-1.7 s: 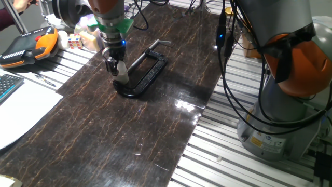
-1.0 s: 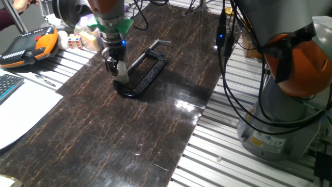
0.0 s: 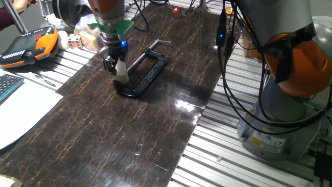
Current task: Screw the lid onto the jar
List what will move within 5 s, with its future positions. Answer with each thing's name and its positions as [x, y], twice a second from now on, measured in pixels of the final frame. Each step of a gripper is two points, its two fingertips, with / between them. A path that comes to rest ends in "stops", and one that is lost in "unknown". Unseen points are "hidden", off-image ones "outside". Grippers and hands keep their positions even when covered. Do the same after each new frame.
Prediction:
gripper: [114, 74]/[122, 63] [113, 74]/[123, 64] [112, 73]/[124, 64] [111, 73]/[124, 64] [111, 73]/[125, 65] [111, 72]/[125, 65] [111, 72]/[125, 65] [110, 72]/[126, 66] stops

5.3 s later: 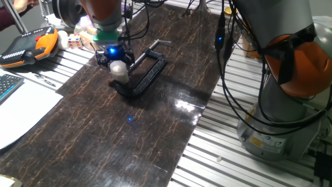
gripper: [109, 69]/[127, 69] [109, 68]/[127, 70] [110, 68]/[127, 71] [109, 67]/[127, 71] [109, 68]/[128, 69] [108, 68]/[128, 67] [108, 69]/[128, 66] [107, 70]/[127, 64] [107, 71]/[126, 63] stops

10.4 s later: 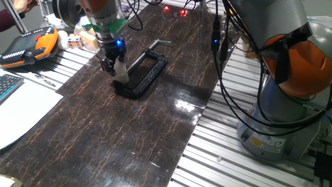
gripper: [113, 75]/[122, 64] [112, 75]/[123, 65] [112, 74]/[123, 65] [111, 74]/[124, 65] [110, 73]/[125, 66] [110, 72]/[125, 66] [110, 72]/[126, 67] [109, 71]/[126, 68] stops

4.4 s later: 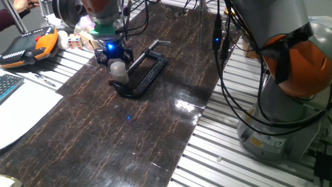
gripper: [110, 69]/[126, 69] [110, 69]/[126, 69] [110, 68]/[126, 70] [111, 67]/[126, 71] [112, 66]/[125, 72] [112, 66]/[124, 73] [113, 65]/[123, 74] [114, 65]/[122, 74] [114, 64]/[122, 75] [113, 64]/[123, 74] [111, 64]/[124, 73]

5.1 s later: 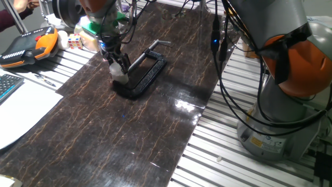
gripper: [111, 64]/[125, 72] [110, 64]/[126, 71] [109, 66]/[127, 71] [108, 67]/[127, 69] [108, 68]/[127, 68] [107, 69]/[127, 67] [107, 71]/[127, 66] [108, 72]/[127, 65] [109, 73]/[126, 64] stops

